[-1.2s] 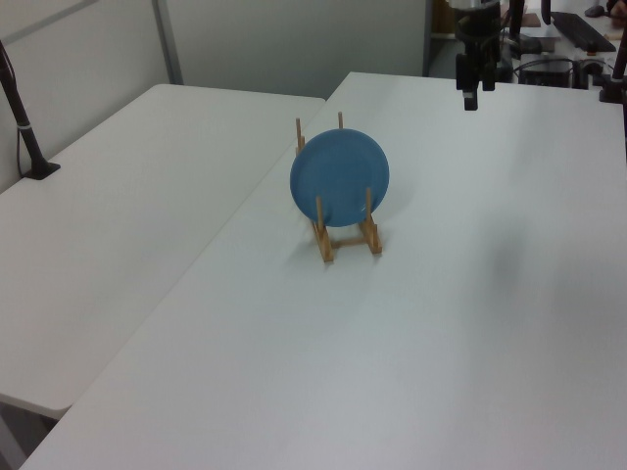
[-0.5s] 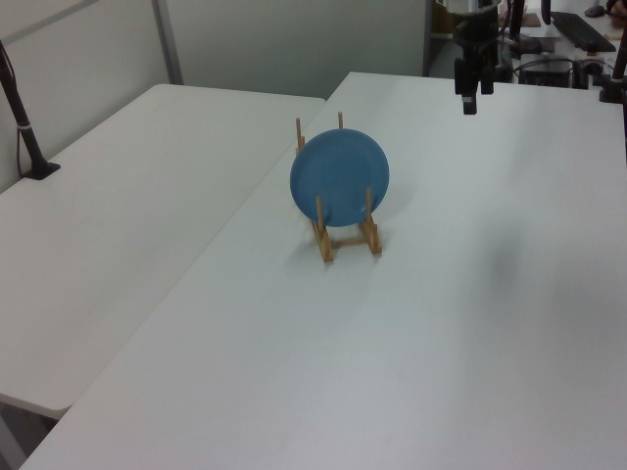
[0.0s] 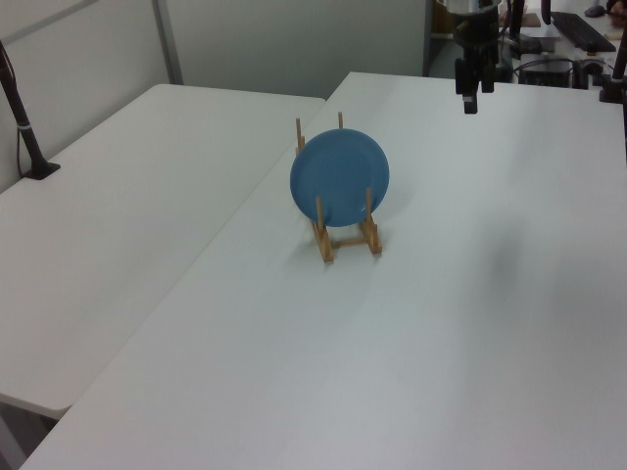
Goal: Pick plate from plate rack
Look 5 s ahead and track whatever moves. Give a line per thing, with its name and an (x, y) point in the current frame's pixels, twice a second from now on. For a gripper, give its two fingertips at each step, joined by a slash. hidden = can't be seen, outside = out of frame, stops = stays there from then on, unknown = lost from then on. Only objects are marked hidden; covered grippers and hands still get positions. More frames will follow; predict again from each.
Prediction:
blue plate: (339, 177) (339, 177) (339, 177) (339, 177) (337, 176) (331, 172) (328, 152) (338, 129) (401, 129) (458, 178) (465, 201)
gripper: (488, 93)/(472, 113) (481, 79)/(464, 98) (436, 54)/(421, 79) (364, 106)/(359, 134) (342, 123)/(339, 143) (338, 125)/(337, 128) (333, 106)/(333, 109) (344, 85)/(343, 87) (421, 98)/(420, 99) (467, 153)/(467, 154) (466, 173)/(465, 176)

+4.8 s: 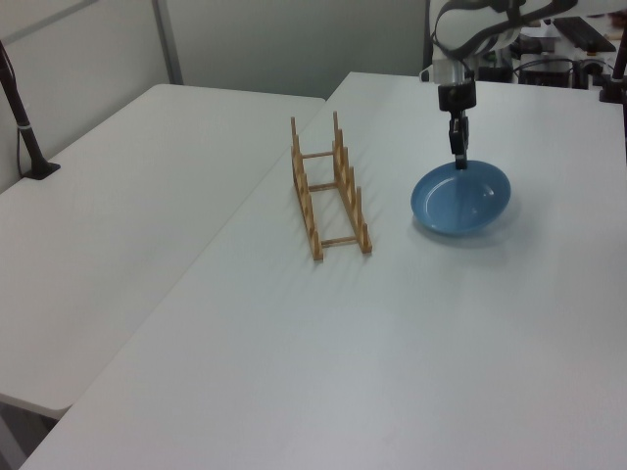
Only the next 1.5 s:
blue plate: (460, 198) (469, 203) (467, 207) (467, 209)
gripper: (464, 168)/(463, 169) (472, 166)/(470, 175) (464, 121)/(456, 136) (479, 88)/(468, 110)

